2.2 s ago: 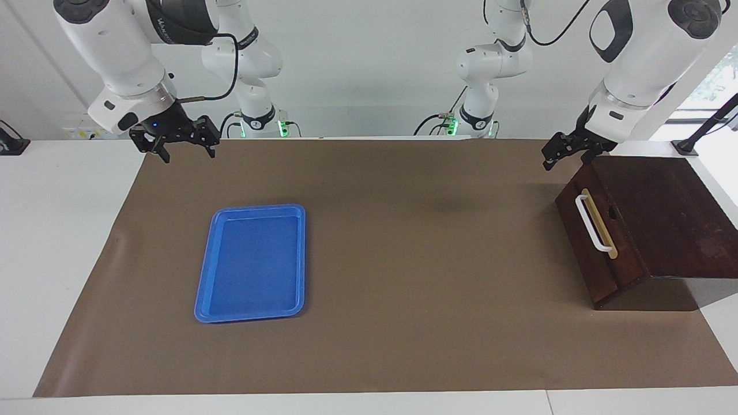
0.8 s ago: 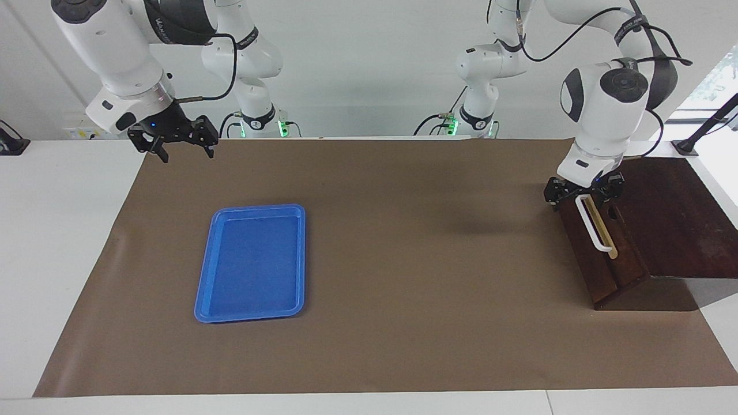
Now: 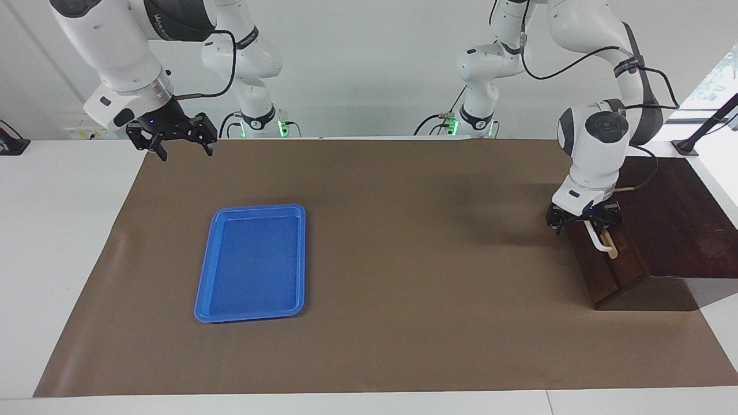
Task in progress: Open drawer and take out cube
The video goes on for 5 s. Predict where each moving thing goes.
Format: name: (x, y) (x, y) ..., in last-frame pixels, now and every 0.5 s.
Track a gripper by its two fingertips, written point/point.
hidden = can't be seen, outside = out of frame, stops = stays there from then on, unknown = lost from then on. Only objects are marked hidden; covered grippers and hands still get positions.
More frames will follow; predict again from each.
wooden drawer with white handle: (639, 225) (619, 226) (577, 229) stops
yellow cube: hidden (611, 221) (564, 221) (564, 221) (564, 221) (564, 221) (569, 214) (528, 204) (444, 199) (384, 193) (376, 190)
robot's left gripper: (560, 233)/(598, 232) (530, 239)/(567, 236) (488, 238)/(522, 233) (509, 227)/(545, 217) (577, 240)/(604, 224) (561, 233)/(587, 218) (568, 227)/(584, 218) (536, 215)/(546, 201) (450, 217)/(447, 200) (396, 202)/(389, 187) (388, 198)/(381, 183)
robot's right gripper: (166, 157)/(208, 153) (165, 157)/(207, 153) (165, 157)/(207, 153) (165, 157)/(207, 153) (165, 157)/(208, 153) (166, 157)/(208, 152) (174, 158)/(214, 157) (244, 164)/(274, 175) (317, 180)/(335, 201) (350, 188)/(363, 213) (369, 191)/(382, 216)

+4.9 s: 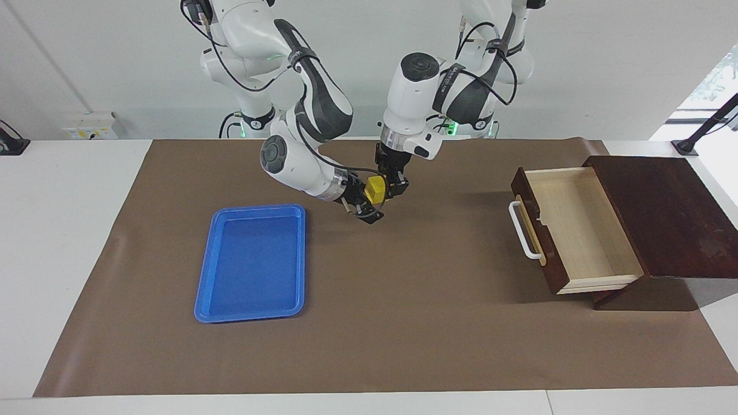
wooden drawer with white handle: (577, 229) (577, 229) (577, 229) (577, 229) (577, 229) (577, 229) (589, 228) (616, 226) (637, 225) stops
yellow cube: (376, 190) (377, 190) (378, 190) (381, 192) (380, 192) (359, 200) (311, 215) (260, 225) (261, 225) (270, 227) (279, 227)
robot's left gripper: (389, 198)/(381, 183) (389, 199)/(382, 184) (390, 199)/(382, 184) (392, 201)/(384, 186) (399, 203)/(388, 184) (470, 229)/(453, 202) (536, 242)/(526, 214) (575, 242)/(564, 213) (612, 239)/(598, 211) (593, 236)/(585, 207) (569, 199)/(592, 177)
robot's right gripper: (365, 192)/(377, 217) (370, 191)/(383, 216) (371, 192)/(383, 215) (375, 195)/(382, 210) (375, 195)/(382, 210) (361, 202)/(368, 218) (300, 220)/(303, 238) (257, 227)/(260, 243) (259, 226)/(262, 242) (270, 228)/(272, 243) (279, 228)/(279, 243)

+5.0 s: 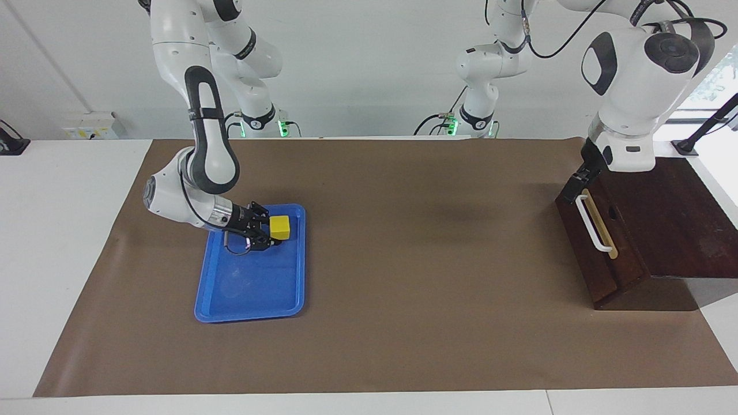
robot's left gripper: (569, 201)/(590, 179) (562, 158)/(599, 148) (538, 159)/(575, 154) stops
robot's right gripper: (279, 228)/(279, 243) (276, 224)/(277, 247) (274, 222)/(275, 249) (262, 225)/(267, 250) (251, 224)/(258, 248) (238, 225)/(251, 245) (232, 224)/(247, 244) (231, 225)/(248, 243) stops

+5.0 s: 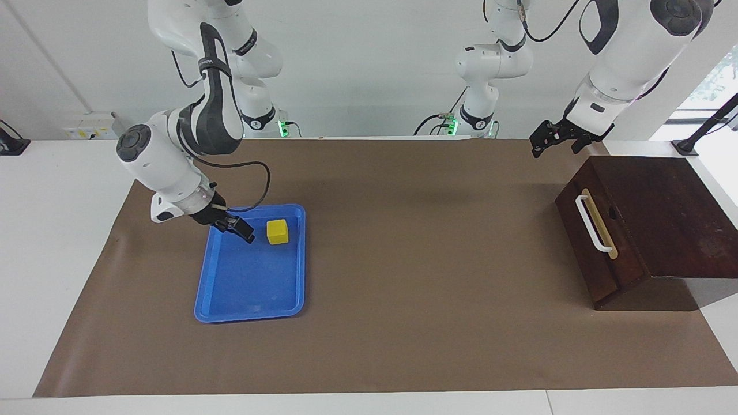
robot's right gripper: (227, 230)/(251, 240) (222, 231)/(248, 240) (222, 231)/(248, 240) (221, 231)/(248, 240) (221, 231)/(248, 240) (221, 231)/(248, 240) (221, 232)/(247, 242) (218, 234)/(245, 243) (218, 219)/(250, 222) (189, 193)/(228, 191) (190, 150)/(232, 148)

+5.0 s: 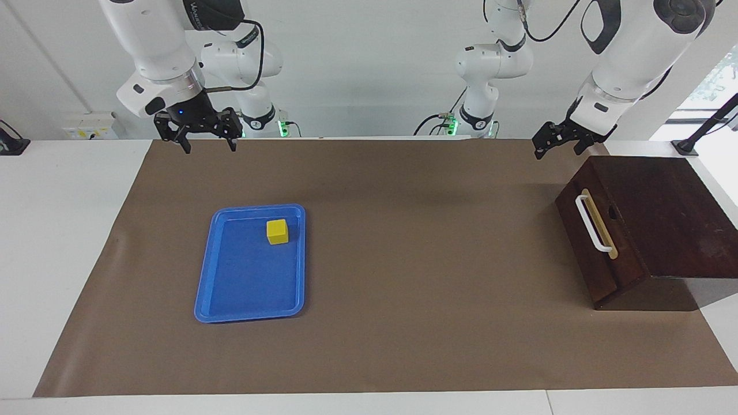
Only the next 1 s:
robot's right gripper: (190, 151)/(232, 150) (176, 140)/(218, 140) (174, 137)/(216, 137)

